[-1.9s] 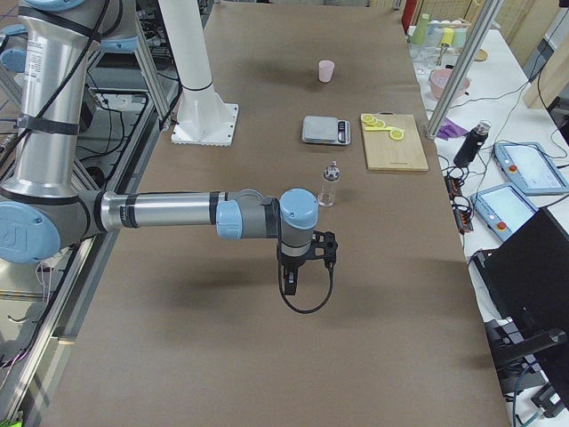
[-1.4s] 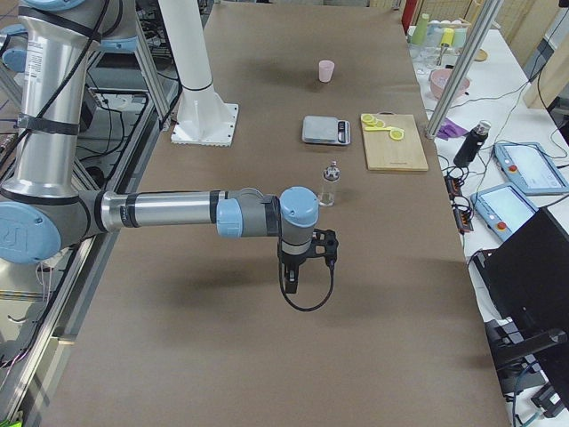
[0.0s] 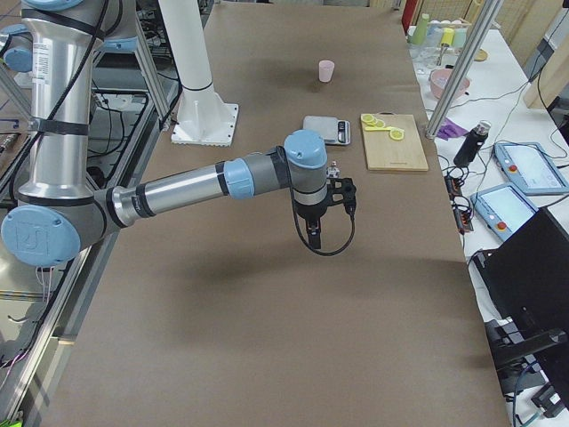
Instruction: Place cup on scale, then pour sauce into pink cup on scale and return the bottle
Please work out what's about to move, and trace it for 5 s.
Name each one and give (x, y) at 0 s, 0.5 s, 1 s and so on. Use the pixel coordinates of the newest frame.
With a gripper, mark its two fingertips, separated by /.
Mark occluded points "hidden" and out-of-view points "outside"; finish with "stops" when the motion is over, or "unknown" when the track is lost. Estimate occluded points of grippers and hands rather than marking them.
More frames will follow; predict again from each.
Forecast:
robot's left gripper: outside outside (349, 4)/(342, 10) (339, 27)/(336, 34) (331, 45)/(329, 53) (327, 53)/(324, 60) (327, 58)/(325, 63) (328, 61)/(327, 64) (328, 63)/(328, 63) (330, 62)/(330, 62) (333, 70)/(333, 70)

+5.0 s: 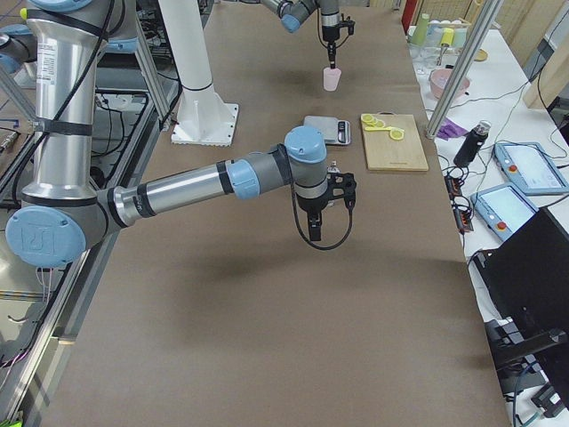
pink plastic cup: (332, 79) (326, 93) (322, 105) (322, 109) (322, 112) (322, 116) stops
robot's left gripper: (333, 70)/(333, 71) (328, 82)/(328, 82) (322, 96)/(322, 96) (322, 103)/(322, 103) (322, 105)/(322, 105) (323, 106)/(323, 106) (324, 108)/(324, 108) (325, 106)/(325, 110) (332, 78)/(329, 88) (349, 45)/(342, 55) (357, 12)/(348, 22)
robot's right gripper: (317, 211)/(317, 239) (317, 212)/(317, 239) (317, 211)/(317, 239) (316, 212)/(317, 240) (316, 212)/(317, 239) (316, 212)/(317, 239) (316, 212)/(317, 239) (316, 211)/(317, 238) (325, 205)/(332, 231) (329, 222)/(347, 244) (329, 214)/(351, 229)

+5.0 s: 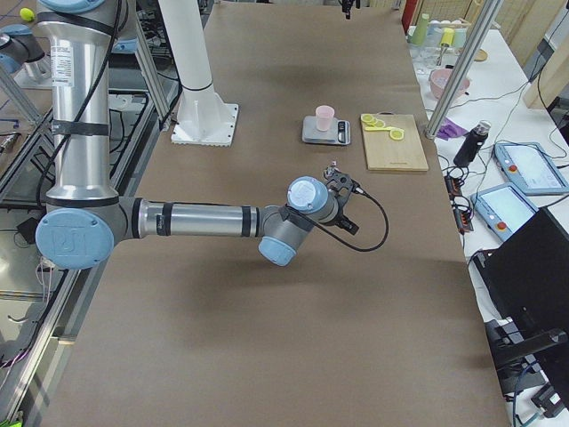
clear glass sauce bottle: (329, 185) (329, 185) (329, 185) (329, 185) (329, 185) (329, 185) (329, 185) (329, 185) (329, 185) (333, 181) (337, 177)
robot's right gripper: (329, 213)/(351, 228) (324, 212)/(347, 223) (322, 207)/(342, 217) (319, 198)/(339, 208) (319, 194)/(339, 205) (322, 189)/(342, 200) (321, 187)/(341, 198) (317, 184)/(337, 195) (316, 183)/(336, 194) (319, 184)/(333, 192) (324, 180)/(338, 188)

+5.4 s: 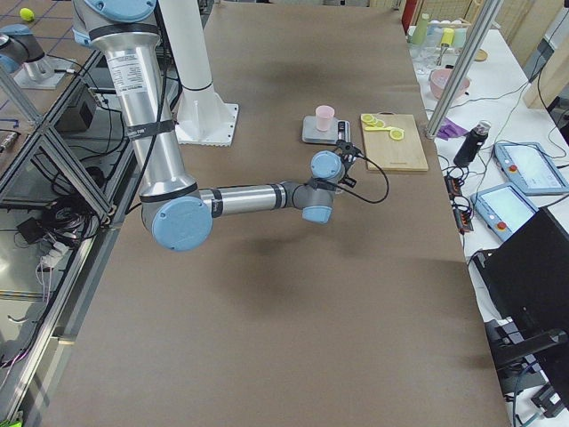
clear glass sauce bottle: (341, 173) (340, 158) (337, 148) (332, 148) (328, 148) (324, 145) (320, 140) (317, 136) (318, 131) (320, 125) (323, 123)
robot's left gripper: outside/(342, 7) outside outside outside outside outside outside outside stops
robot's right gripper: (334, 173)/(348, 182) (336, 159)/(350, 167) (327, 148)/(339, 155) (321, 153)/(334, 156) (322, 152)/(335, 152) (324, 150)/(337, 148) (320, 146)/(334, 143) (313, 142)/(327, 137) (314, 137)/(328, 131) (315, 133)/(330, 127) (317, 130)/(332, 125)

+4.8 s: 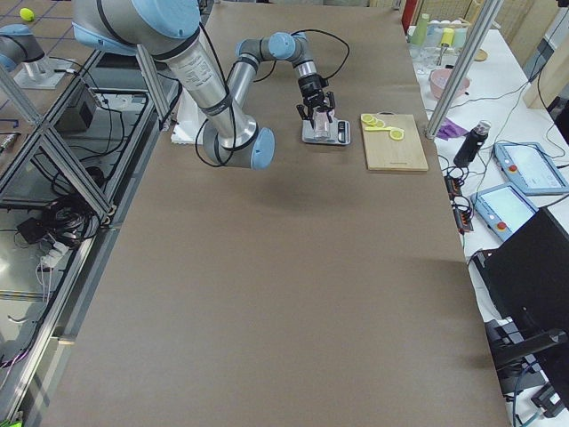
robot's right gripper: (316, 131)/(330, 125) (321, 133)/(336, 127) (325, 135)/(340, 129) (325, 133)/(340, 128) (325, 132)/(340, 126) (323, 129)/(338, 122) (321, 125)/(336, 118) stops

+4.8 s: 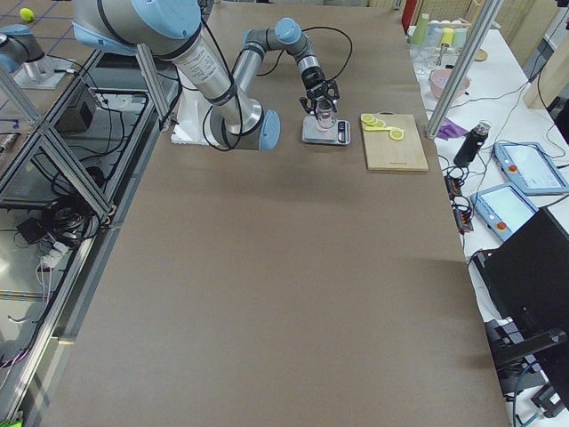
clear glass sauce bottle: (325, 113) (326, 112) (329, 113) (332, 118) (335, 124) (337, 128) (337, 131) (337, 133) (334, 137) (330, 145) (329, 153)
robot's right gripper: (319, 122)/(335, 114) (320, 121)/(335, 113) (323, 121)/(338, 113) (327, 129)/(341, 121) (330, 132)/(344, 126) (333, 134)/(347, 131) (333, 132)/(348, 132) (332, 132)/(347, 132) (327, 138)/(342, 140) (322, 144)/(337, 148) (324, 157)/(338, 162)

